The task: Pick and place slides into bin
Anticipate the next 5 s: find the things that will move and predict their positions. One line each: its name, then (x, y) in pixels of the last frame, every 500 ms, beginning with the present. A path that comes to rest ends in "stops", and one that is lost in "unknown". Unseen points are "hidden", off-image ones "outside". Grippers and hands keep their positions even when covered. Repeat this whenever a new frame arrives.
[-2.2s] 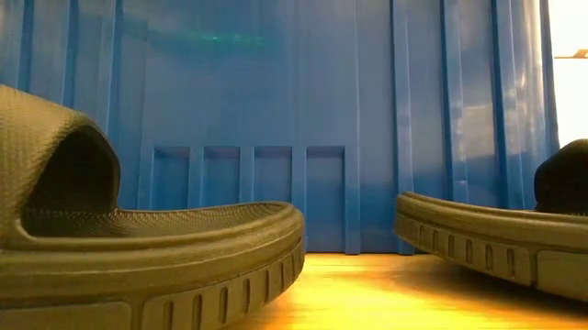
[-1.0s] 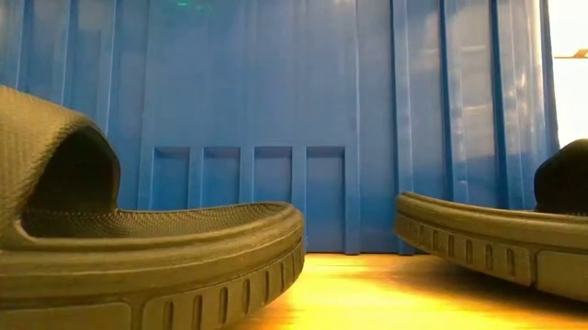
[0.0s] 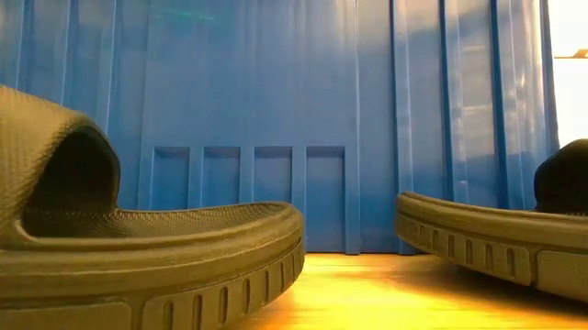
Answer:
black slide sandal: (510, 231) (510, 231) (510, 231) (509, 233) (500, 186) (492, 140) (485, 103) hidden hidden hidden hidden

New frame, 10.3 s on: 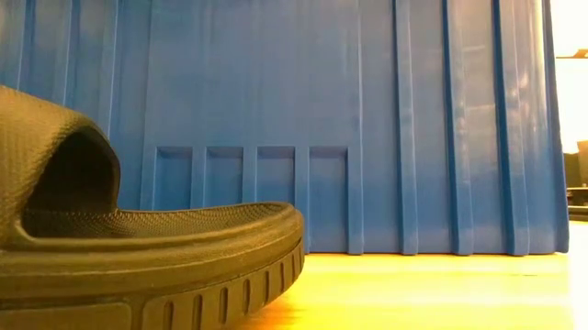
black slide sandal: (118, 233) (118, 233) (118, 233) (118, 233) (118, 233) (118, 233) (118, 233) (118, 233) (118, 233) (124, 231) (140, 153)

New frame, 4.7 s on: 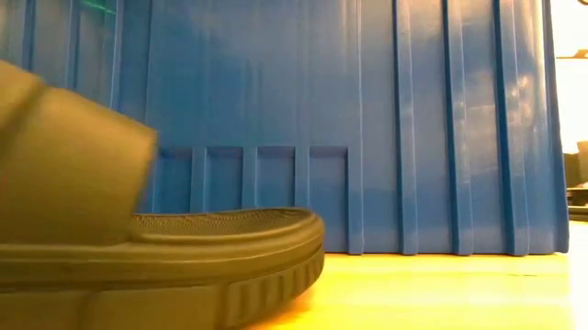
black slide sandal: (129, 229) (147, 102) hidden hidden hidden hidden hidden hidden hidden hidden hidden

